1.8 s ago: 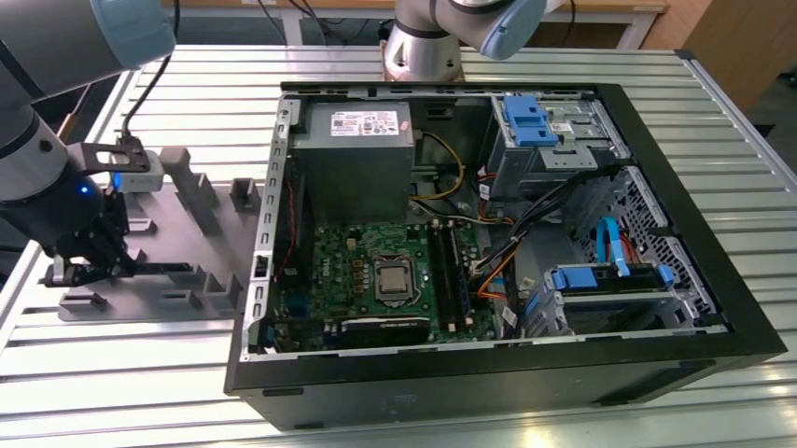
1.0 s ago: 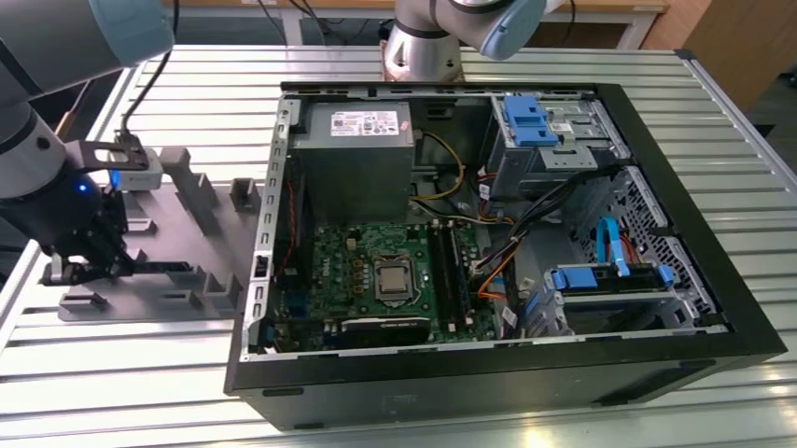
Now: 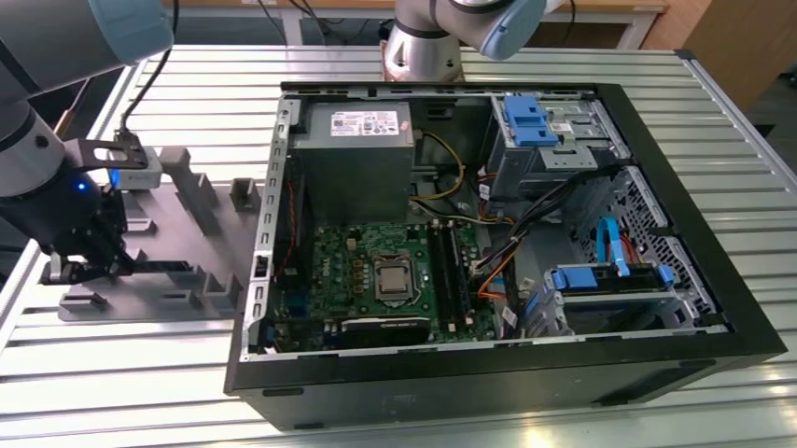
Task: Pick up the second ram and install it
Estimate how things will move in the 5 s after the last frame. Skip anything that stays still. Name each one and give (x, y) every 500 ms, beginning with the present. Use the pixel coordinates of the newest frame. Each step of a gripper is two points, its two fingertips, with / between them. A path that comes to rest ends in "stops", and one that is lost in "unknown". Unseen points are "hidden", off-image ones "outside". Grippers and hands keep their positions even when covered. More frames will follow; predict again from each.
RAM stick: (126, 268) (125, 267) (124, 266) (123, 265) (120, 262) (116, 256) (110, 250) (106, 245) (104, 241) stops
gripper: (129, 270)/(128, 274) (129, 270)/(128, 273) (127, 269)/(126, 272) (126, 267)/(125, 270) (123, 265)/(122, 268) (118, 260)/(117, 263) (112, 254)/(111, 257) (108, 249)/(106, 252) (105, 246)/(103, 249) stops

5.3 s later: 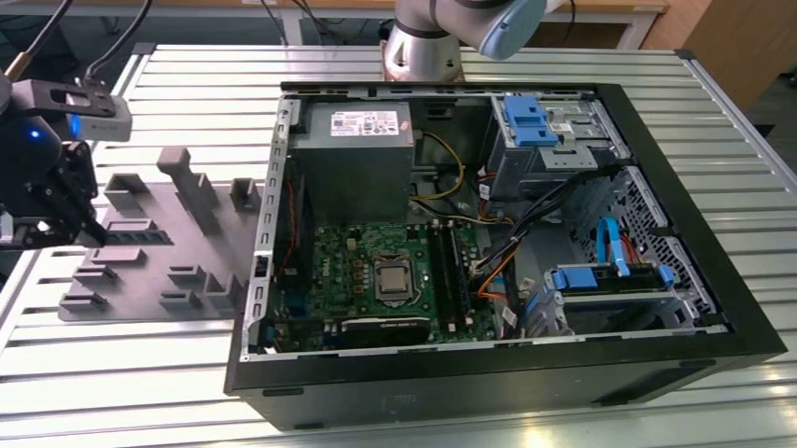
RAM stick: (101, 238) (99, 236) (96, 233) (93, 229) (90, 225) (86, 222) (84, 219) (82, 217) (79, 214) (75, 209) (70, 204)
gripper: (102, 244)/(101, 247) (101, 242)/(99, 245) (97, 238)/(96, 242) (93, 234)/(92, 238) (91, 231)/(89, 235) (89, 229)/(87, 232) (85, 225)/(84, 229) (84, 223)/(82, 227) (82, 221)/(80, 224) (77, 216)/(75, 219) (72, 211)/(71, 214)

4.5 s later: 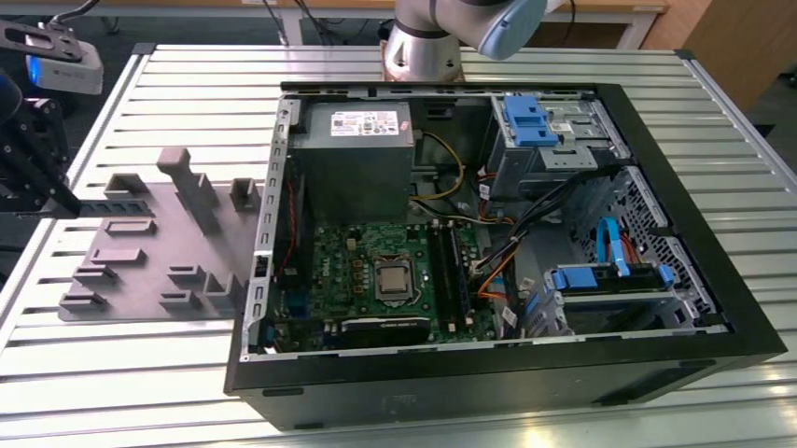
RAM stick: (75, 209) (70, 204) (66, 199) (61, 194) (57, 190) (53, 185) (48, 180) (41, 171) (34, 163) (24, 152) (16, 142)
gripper: (77, 216)/(75, 219) (72, 211)/(71, 214) (69, 207)/(67, 211) (66, 204)/(64, 208) (63, 200)/(61, 204) (58, 195)/(56, 199) (53, 189)/(51, 192) (46, 182)/(44, 186) (39, 174)/(37, 178) (30, 164)/(28, 168) (22, 155)/(19, 159)

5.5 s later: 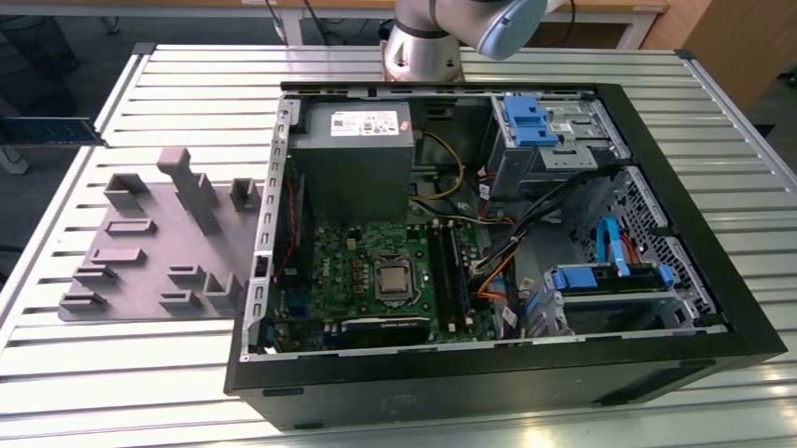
RAM stick: (9, 132) (6, 130) (8, 129) (10, 129) (14, 129) (18, 129) (23, 129) (27, 129) (31, 128) stops
gripper: (14, 146)/(12, 150) (13, 145)/(11, 149) (15, 145)/(12, 149) (16, 145)/(14, 148) (20, 145)/(18, 148) (26, 144)/(23, 148) (30, 144)/(28, 148) (34, 144)/(32, 148) (38, 143)/(35, 147) stops

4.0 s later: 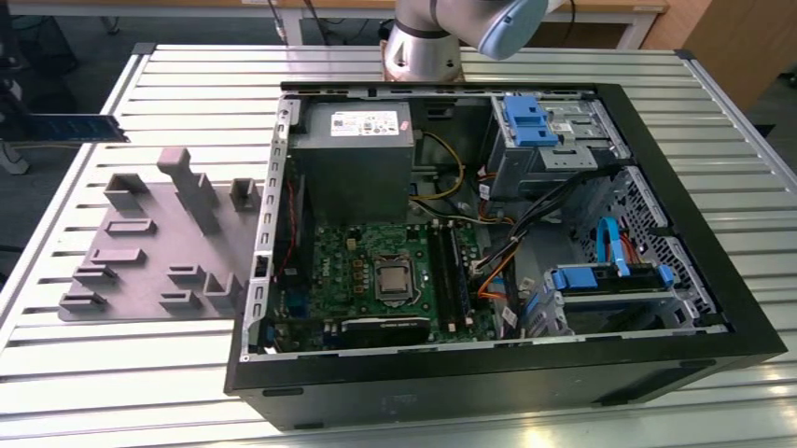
RAM stick: (31, 128) (33, 128) (36, 128) (38, 127) (40, 127) (42, 127) (46, 127) (52, 126) (58, 126) stops
gripper: (38, 143)/(35, 147) (41, 143)/(38, 147) (43, 143)/(41, 147) (45, 142)/(42, 146) (46, 142)/(44, 146) (48, 142)/(46, 145) (52, 142)/(49, 145) (58, 141)/(56, 145) (63, 141)/(61, 145) stops

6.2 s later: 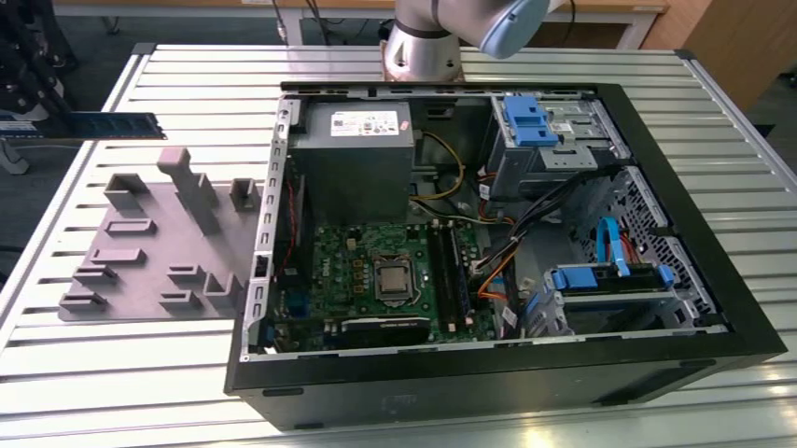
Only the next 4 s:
RAM stick: (71, 126) (75, 126) (80, 126) (87, 126) (94, 126) (106, 126) (121, 126) (143, 125) (165, 125)
gripper: (76, 141)/(74, 145) (80, 141)/(78, 145) (84, 141)/(82, 145) (89, 141)/(87, 145) (96, 141)/(94, 145) (106, 141)/(104, 144) (119, 141)/(118, 144) (141, 141)/(140, 144) (165, 140)/(163, 144)

